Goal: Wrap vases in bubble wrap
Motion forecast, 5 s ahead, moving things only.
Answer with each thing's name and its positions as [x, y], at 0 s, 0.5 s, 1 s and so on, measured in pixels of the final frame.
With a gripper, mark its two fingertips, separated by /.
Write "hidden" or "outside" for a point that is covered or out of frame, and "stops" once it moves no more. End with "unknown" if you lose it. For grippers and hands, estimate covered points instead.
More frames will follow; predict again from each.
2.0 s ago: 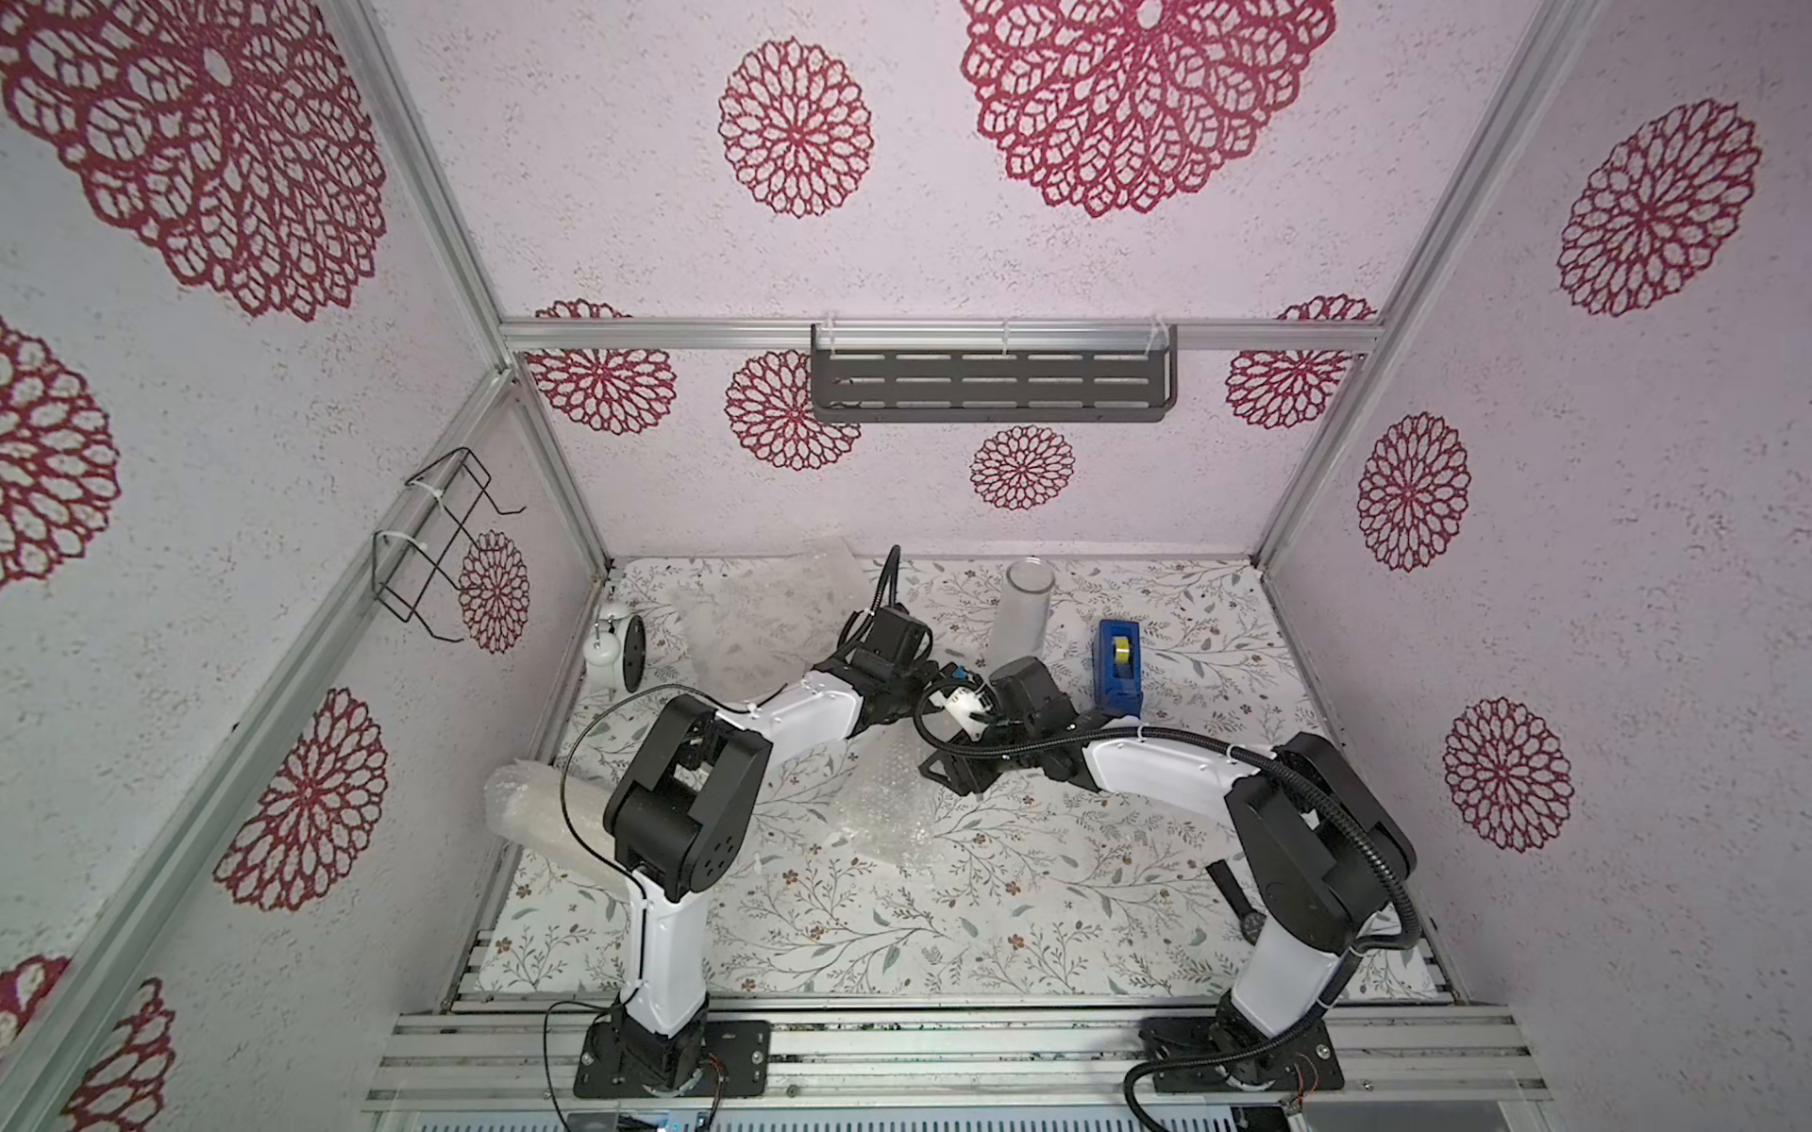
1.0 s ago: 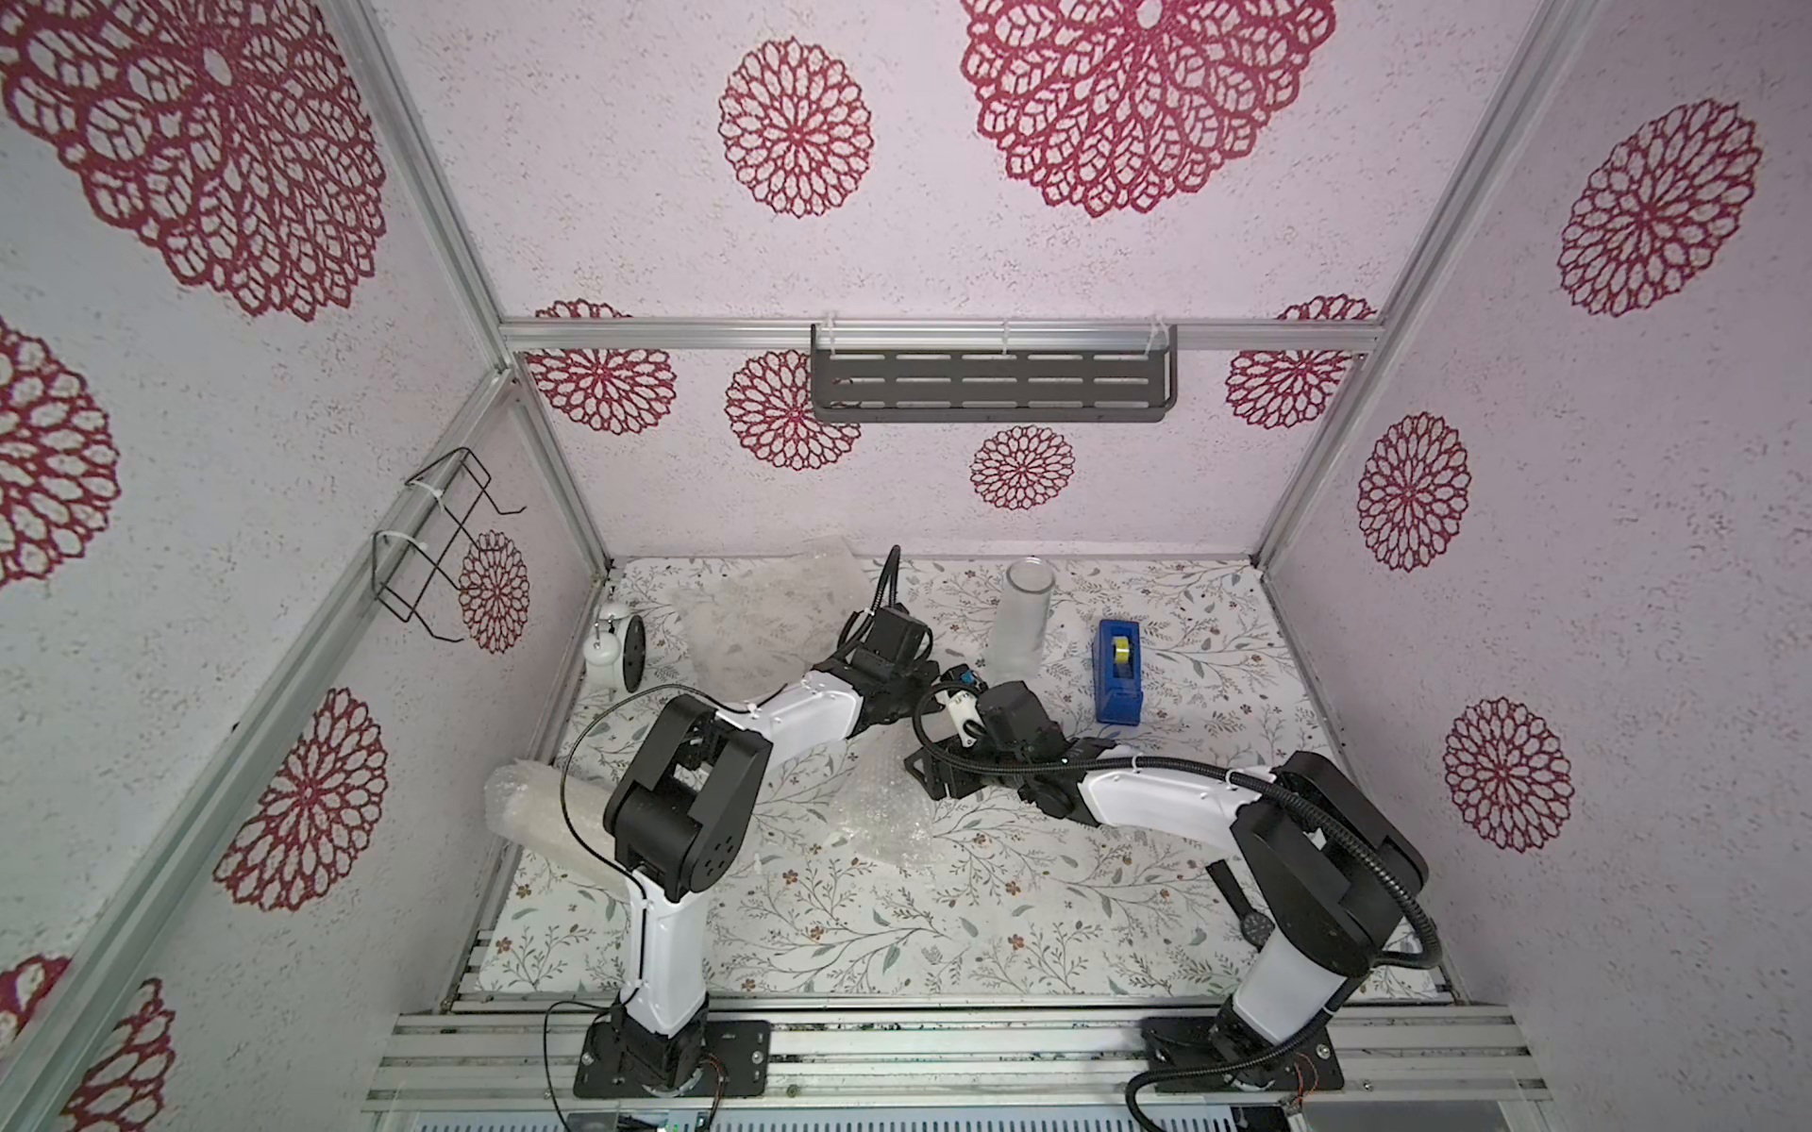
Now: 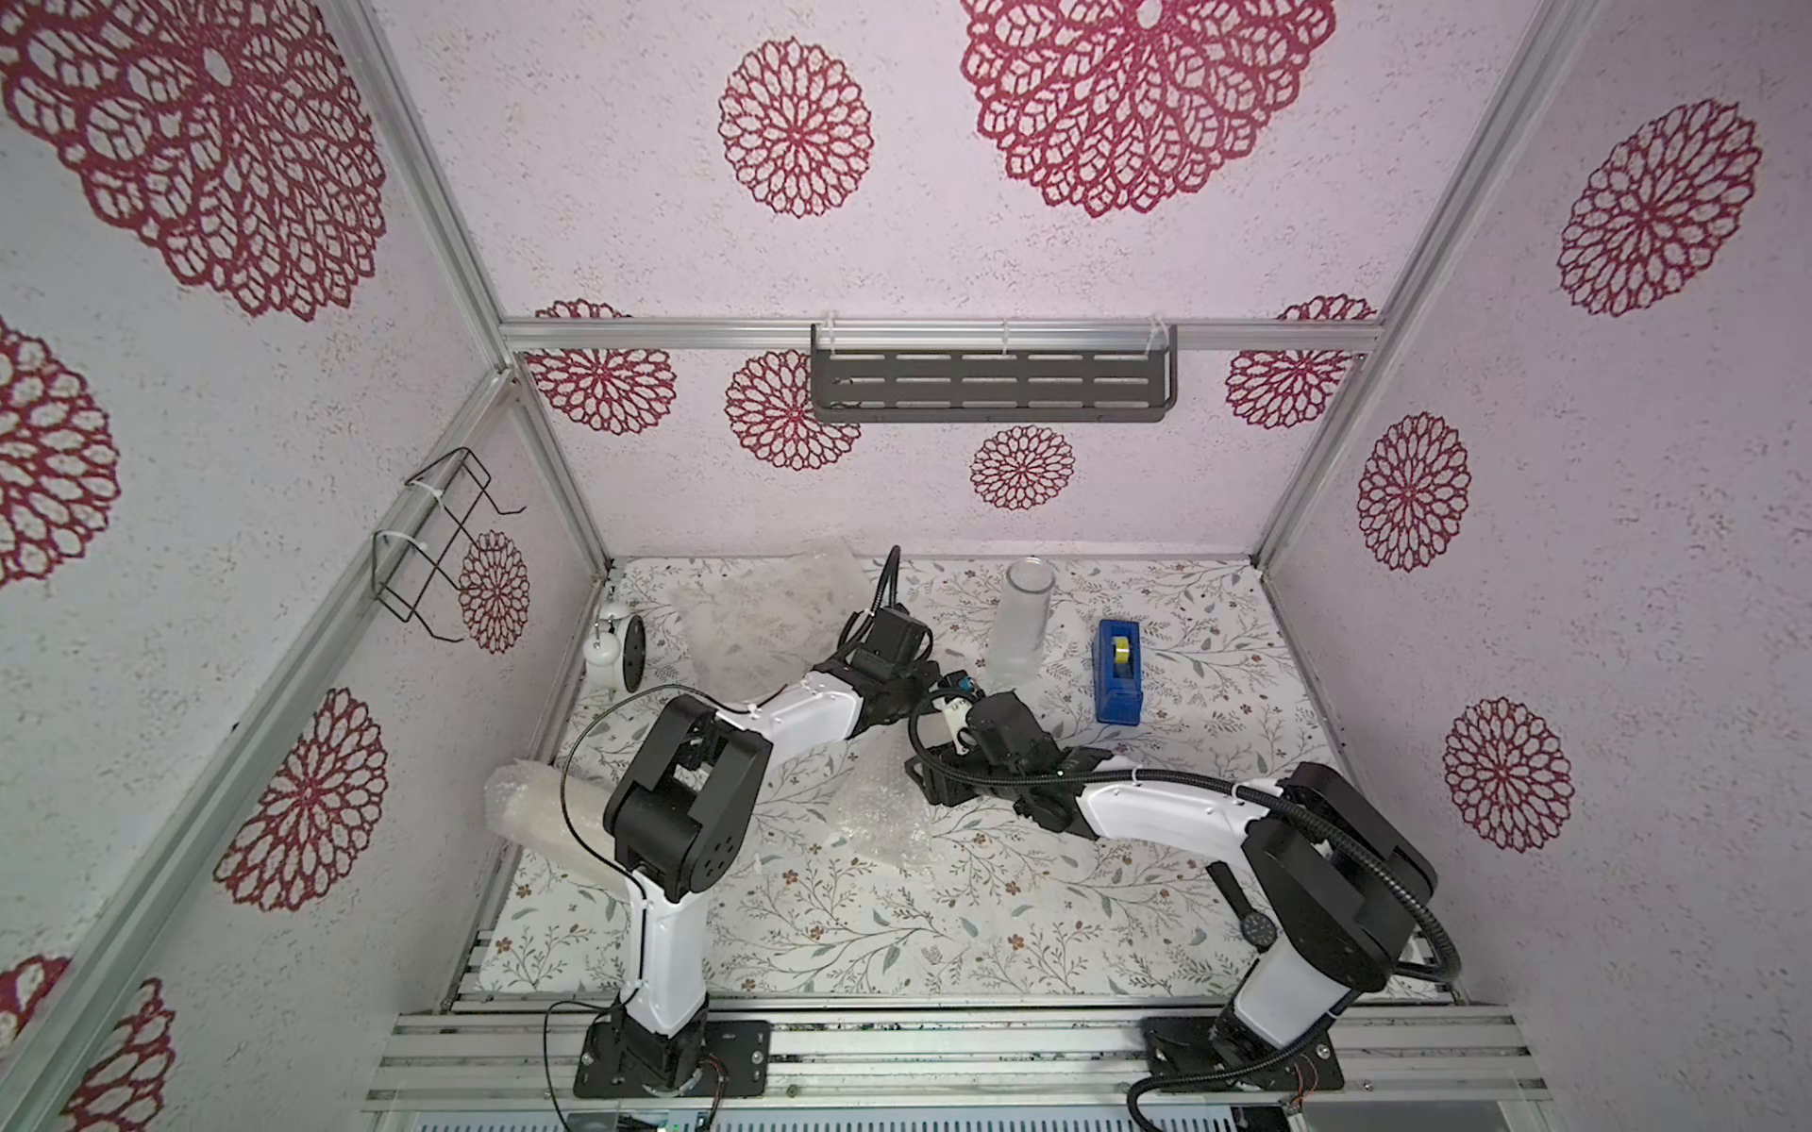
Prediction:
bubble-wrapped vase: [900, 773] [897, 770] [897, 770] [897, 770] [897, 770] [897, 770] [899, 764] [902, 760] [908, 737] [916, 698] [925, 649]
robot's left gripper: [924, 698]/[944, 694] [924, 698]/[944, 694] [925, 698]/[945, 695] [925, 698]/[945, 695] [925, 698]/[945, 694] [922, 698]/[943, 694] [880, 716]/[941, 711] [871, 752]/[936, 761] [878, 748]/[935, 751] [902, 689]/[952, 679] [901, 643]/[945, 627]
robot's right gripper: [907, 768]/[944, 754] [889, 763]/[933, 755] [908, 757]/[936, 753] [900, 766]/[929, 761] [885, 766]/[931, 761] [881, 766]/[937, 758] [989, 755]/[1051, 745] [1015, 771]/[1078, 764] [1023, 764]/[1088, 758] [1042, 757]/[1110, 753] [1047, 768]/[1114, 767]

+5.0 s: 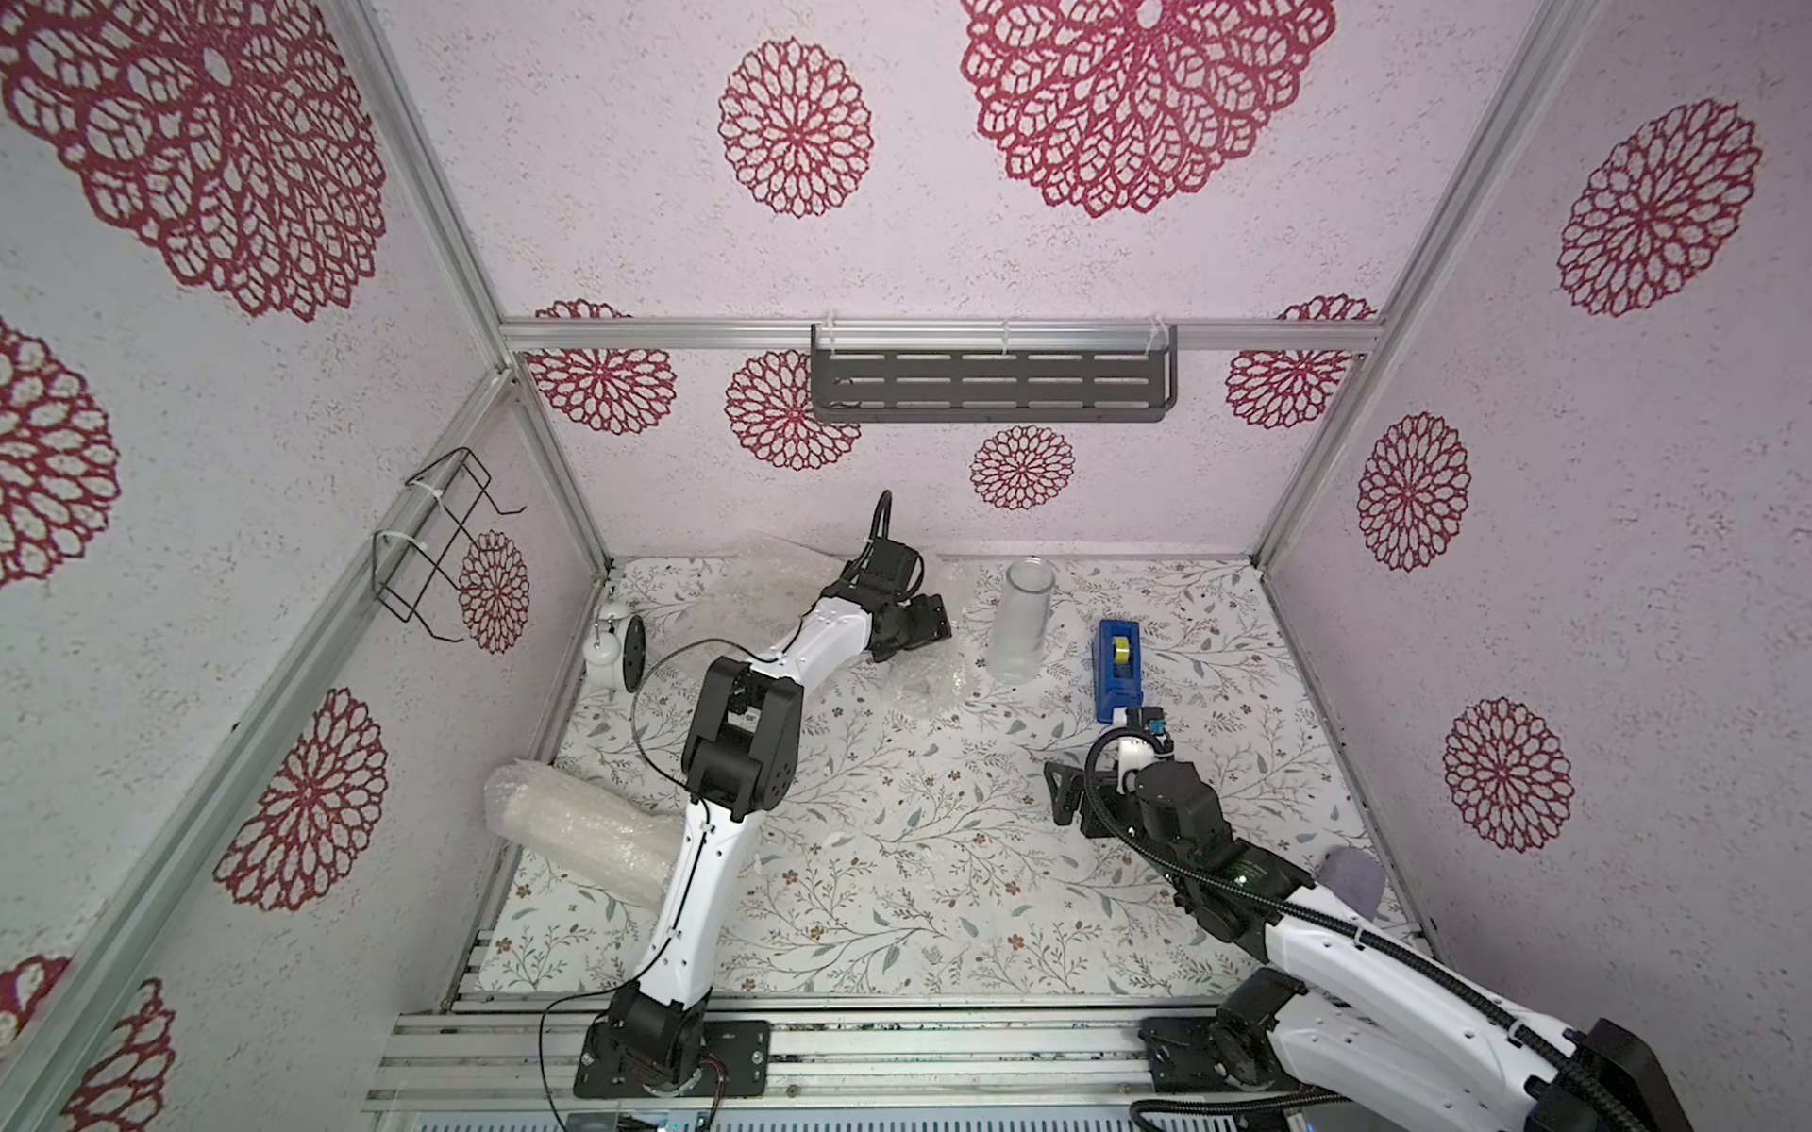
bubble wrap sheet: [773, 611] [773, 611] [771, 611] [767, 611] [764, 611] [762, 640] [790, 716] [801, 745] [799, 740] [798, 736] [809, 768]
robot's left gripper: [900, 640]/[945, 623] [863, 610]/[921, 591] [772, 698]/[839, 692] [766, 714]/[823, 713] [786, 709]/[793, 709] [820, 710]/[821, 710] [943, 768]/[989, 758] [780, 691]/[828, 666] [765, 671]/[804, 644] [758, 658]/[794, 631] [752, 719]/[797, 694]
robot's right gripper: [1047, 768]/[1114, 767] [1052, 764]/[1119, 764] [1065, 763]/[1135, 767] [1063, 763]/[1132, 766] [1063, 765]/[1132, 768] [1067, 767]/[1138, 773] [1068, 757]/[1139, 761] [968, 767]/[1026, 751] [868, 785]/[921, 762] [897, 813]/[945, 792] [922, 842]/[973, 815]

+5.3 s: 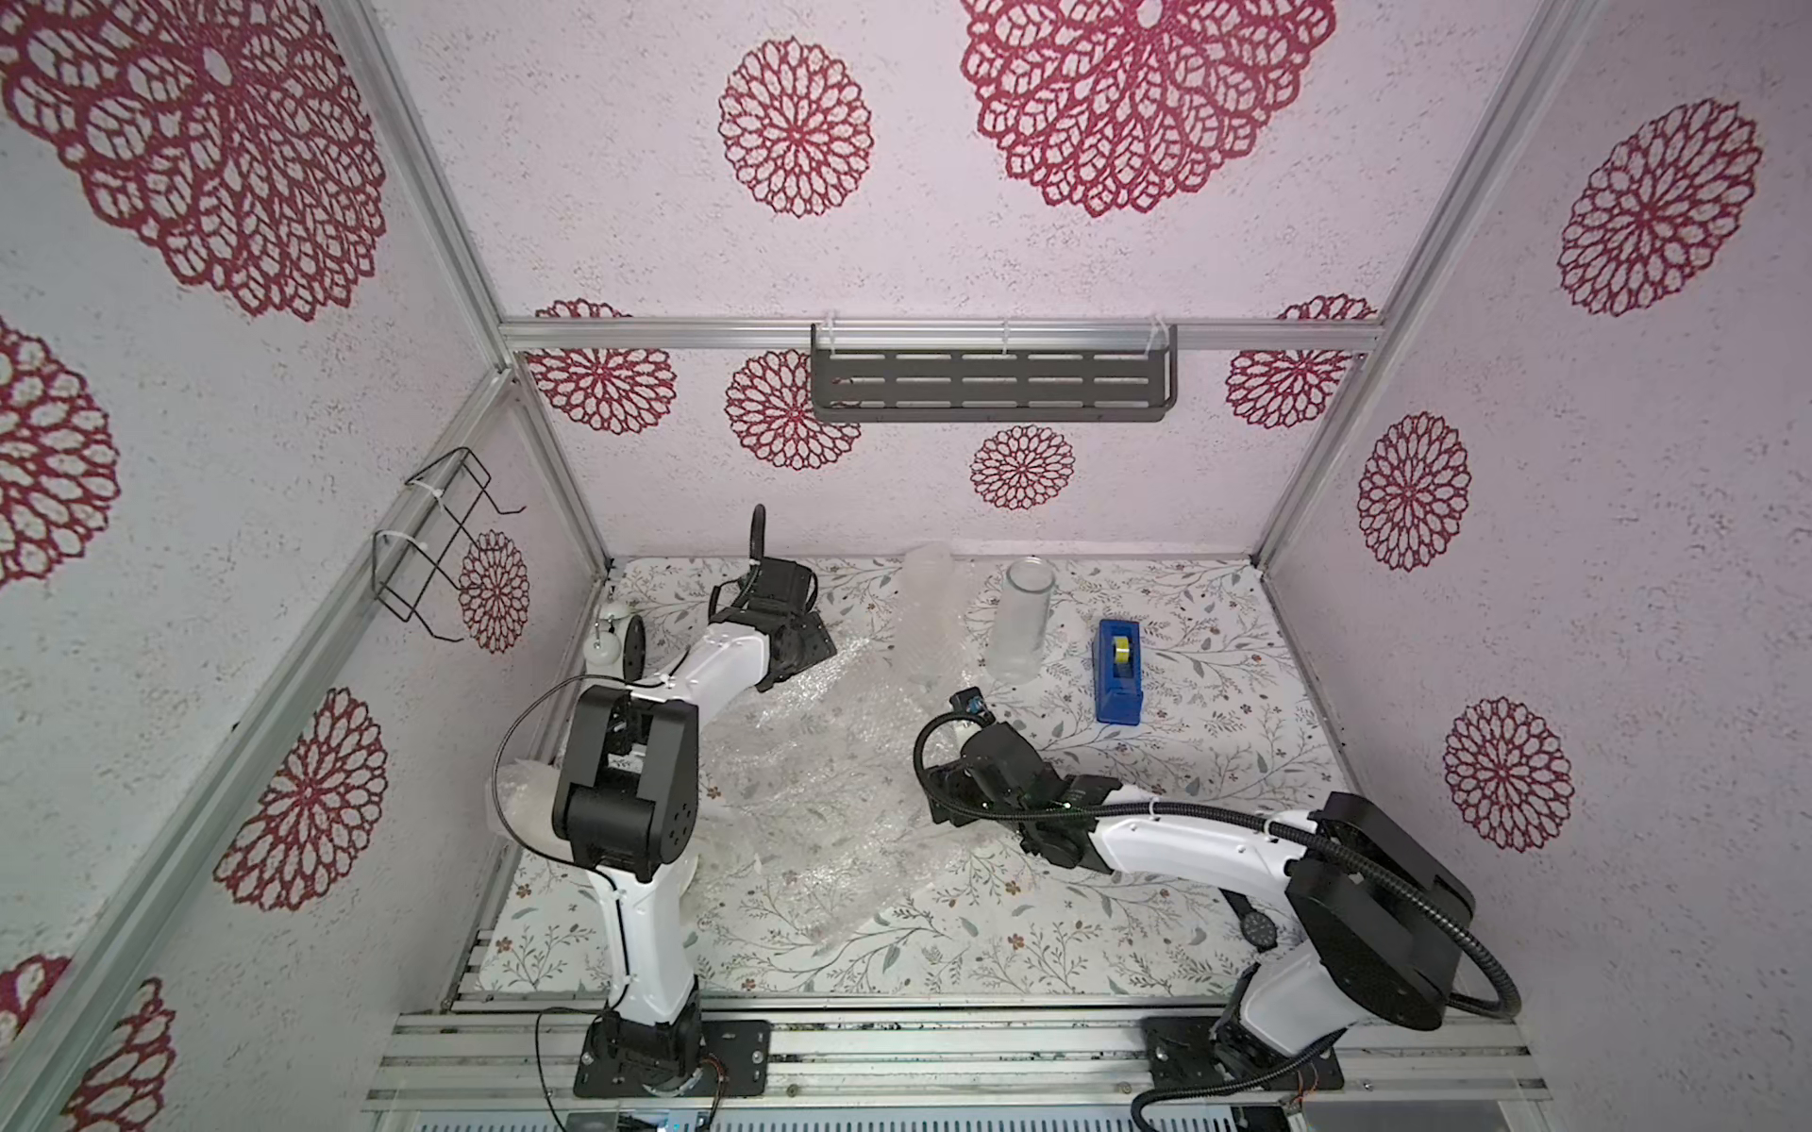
bubble-wrapped vase: [926, 623] [926, 623] [926, 623] [926, 623] [926, 623] [926, 623] [930, 623] [954, 628] stops
clear glass vase: [1022, 617] [1022, 617] [1022, 617] [1022, 617] [1022, 617] [1022, 617] [1029, 621] [1063, 624] [1053, 674] [1028, 751] [1027, 772]
bubble wrap sheet: [815, 787] [815, 789] [815, 792] [815, 792] [815, 792] [815, 792] [818, 779] [831, 781] [830, 809] [823, 823] [827, 808]
robot's left gripper: [775, 668]/[818, 644] [811, 669]/[852, 650] [814, 671]/[869, 646] [788, 694]/[850, 668] [798, 734]/[855, 705] [818, 693]/[865, 661] [849, 673]/[895, 643] [890, 679]/[937, 648] [866, 692]/[922, 666] [805, 807]/[867, 792] [851, 802]/[912, 785]
robot's right gripper: [921, 777]/[977, 757] [898, 822]/[945, 803] [945, 741]/[1012, 716] [1015, 658]/[1079, 636] [1000, 627]/[1054, 603] [997, 610]/[1043, 592] [1006, 607]/[1049, 593] [1037, 610]/[1086, 596] [1038, 673]/[1089, 650] [994, 768]/[1038, 733] [1004, 773]/[1048, 739]

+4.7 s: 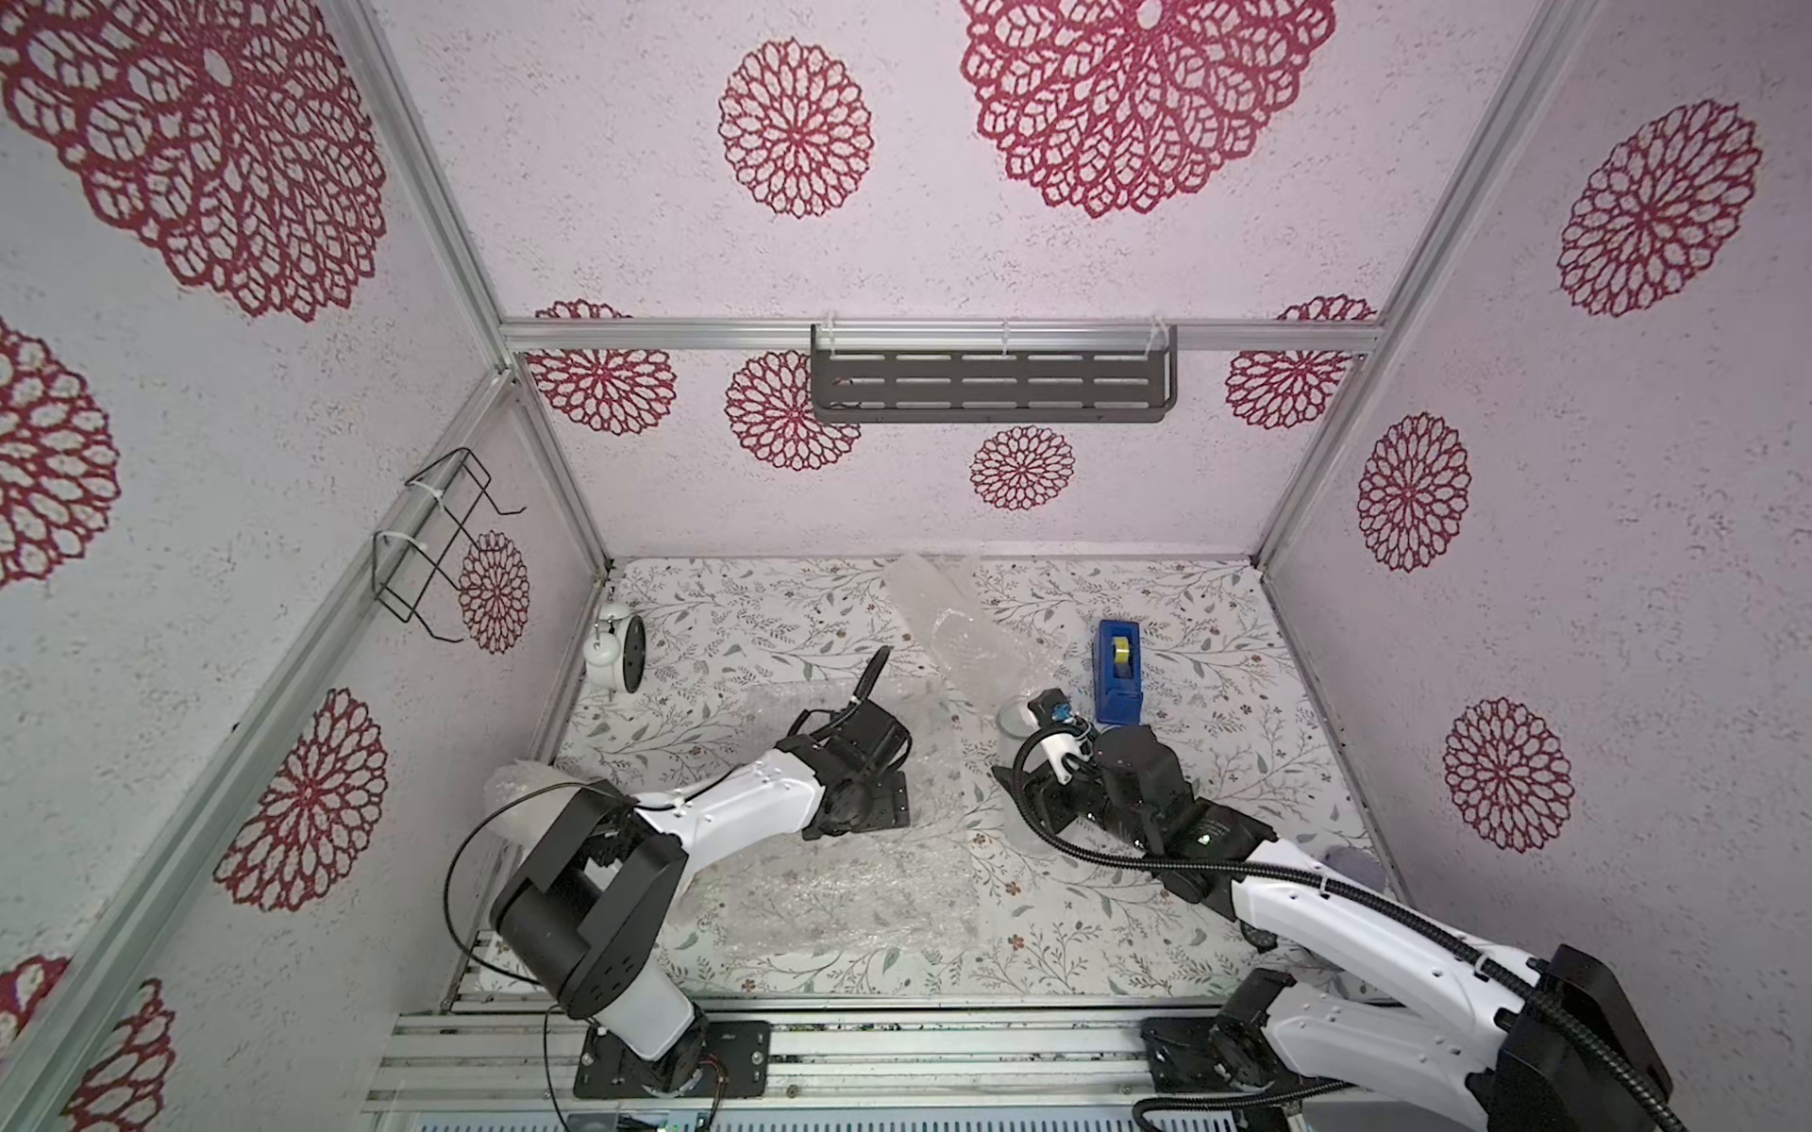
clear glass vase: [1022, 775] [1030, 770] [1024, 762] [1006, 752] [988, 743] [947, 761] [910, 791] [891, 809] stops
bubble wrap sheet: [821, 824] [831, 800] stops
robot's left gripper: [832, 817]/[895, 807] [855, 778]/[913, 754] [839, 759]/[896, 725] [761, 819]/[822, 792] [784, 847]/[842, 816] [814, 821]/[865, 783] [722, 807]/[775, 759] [664, 824]/[719, 769] [652, 830]/[707, 773] [691, 830]/[746, 783] [761, 797]/[816, 770]
robot's right gripper: [996, 769]/[1040, 735] [1007, 771]/[1052, 738] [998, 766]/[1042, 730] [949, 782]/[989, 744] [908, 735]/[950, 704] [936, 730]/[976, 689] [908, 812]/[931, 758] [882, 833]/[886, 777] [876, 856]/[868, 796] [877, 865]/[873, 797] [934, 895]/[939, 831]

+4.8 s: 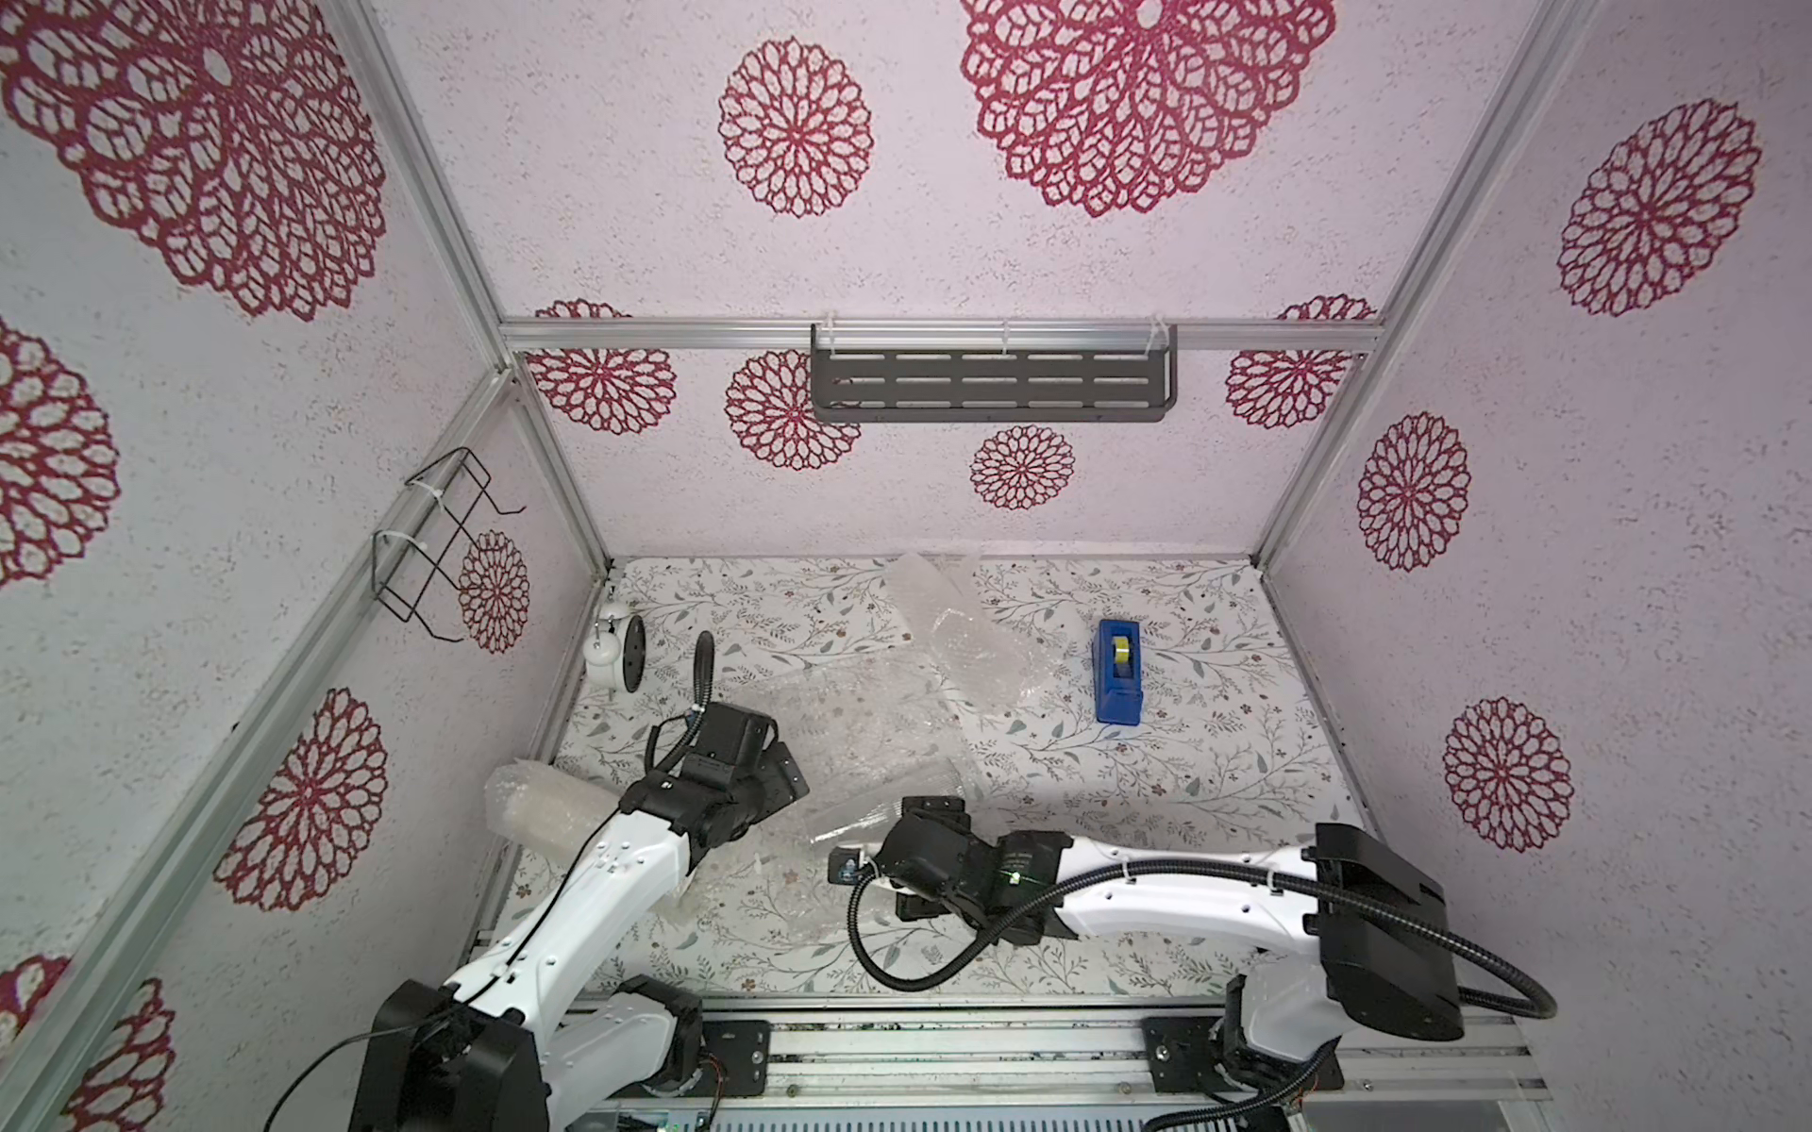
robot's left gripper: [738, 807]/[795, 773] [789, 780]/[843, 760] [804, 782]/[856, 766] [816, 777]/[868, 763] [820, 776]/[873, 763] [824, 783]/[877, 771] [824, 780]/[877, 769] [825, 779]/[878, 768] [824, 777]/[876, 766] [765, 754]/[823, 736] [790, 819]/[848, 808]
robot's right gripper: [904, 875]/[908, 806] [962, 924]/[966, 869] [942, 902]/[945, 869] [941, 879]/[941, 876] [932, 849]/[932, 846] [925, 815]/[926, 812] [919, 804]/[921, 800] [916, 799]/[926, 775] [914, 794]/[931, 756] [911, 790]/[930, 752] [904, 774]/[925, 737]

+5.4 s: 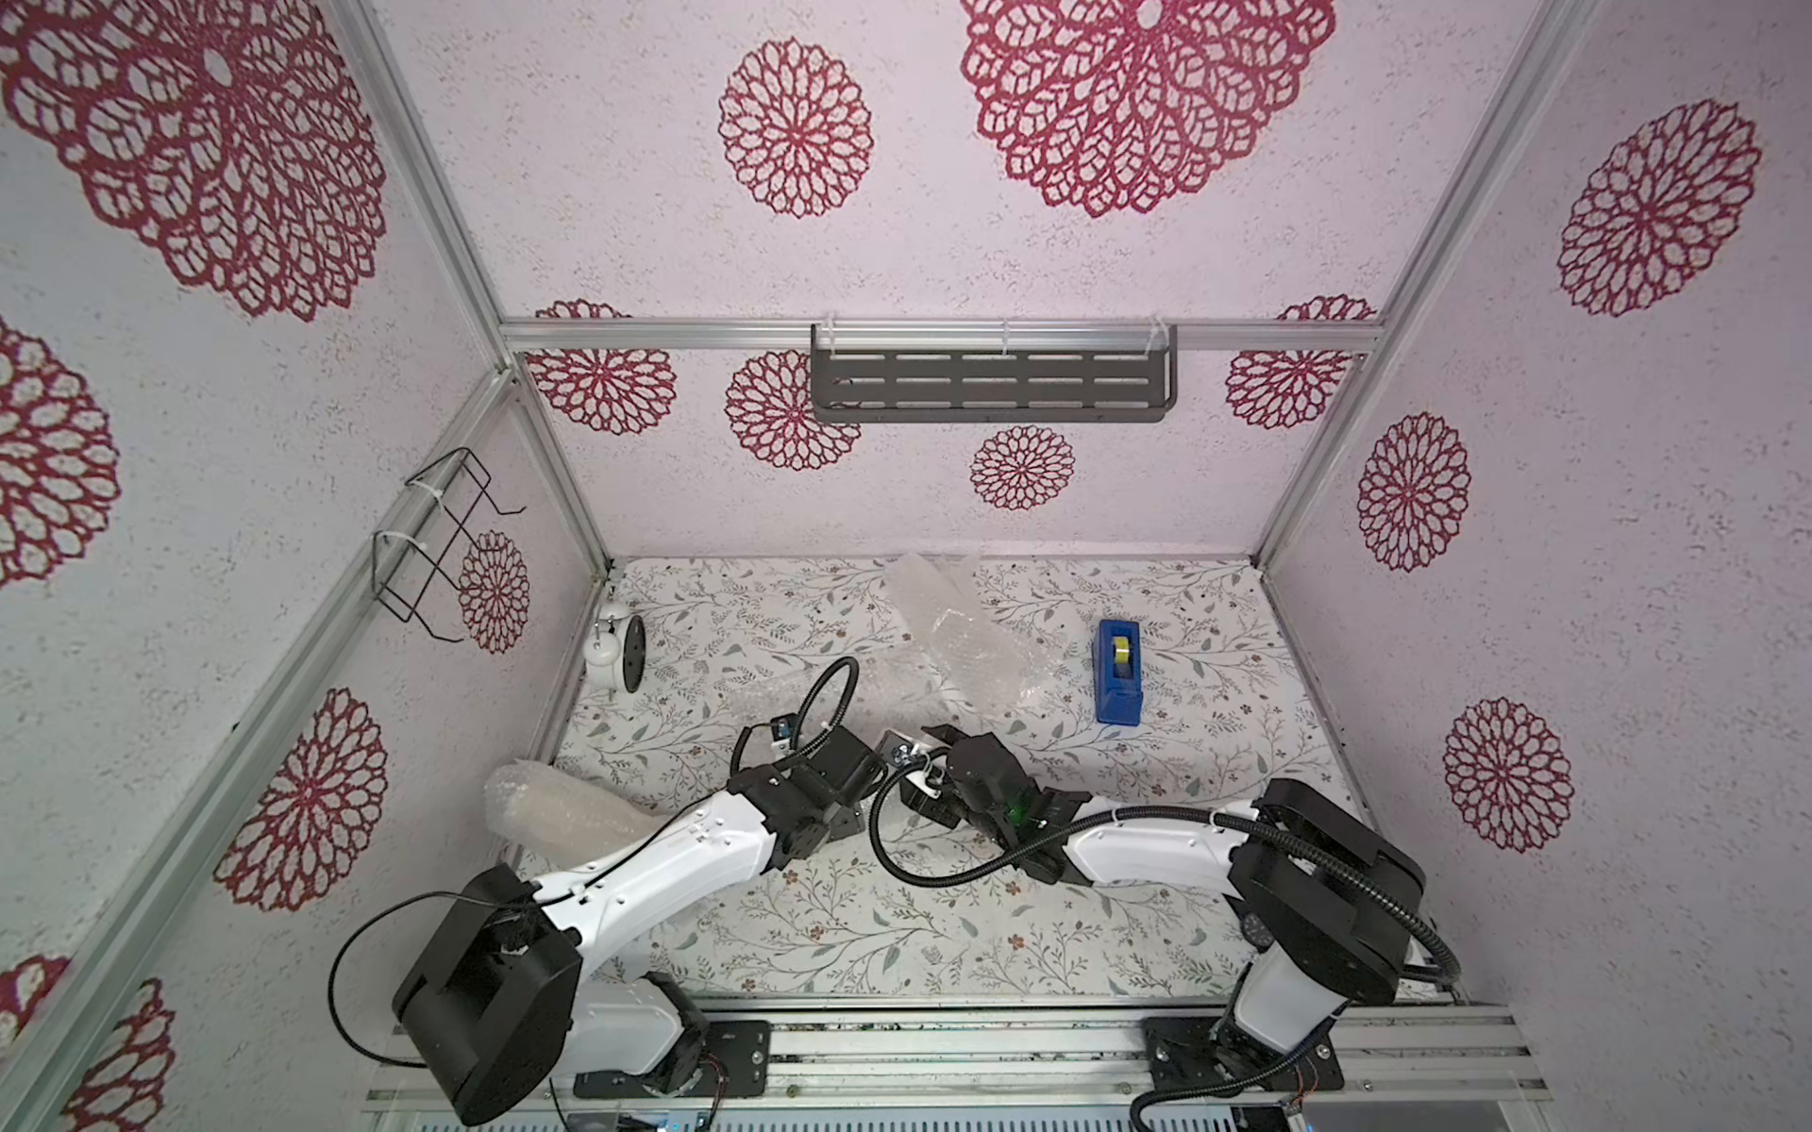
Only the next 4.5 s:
robot's left gripper: [785, 820]/[840, 803] [784, 811]/[837, 791] [786, 809]/[838, 788] [786, 808]/[838, 788] [786, 808]/[838, 787] [782, 806]/[833, 784] [752, 791]/[801, 767] [750, 784]/[797, 761] [741, 782]/[789, 759] [731, 776]/[779, 752]
robot's right gripper: [902, 771]/[927, 730] [908, 764]/[939, 711] [922, 810]/[925, 740] [923, 830]/[910, 765] [922, 809]/[907, 743] [922, 797]/[905, 732] stops

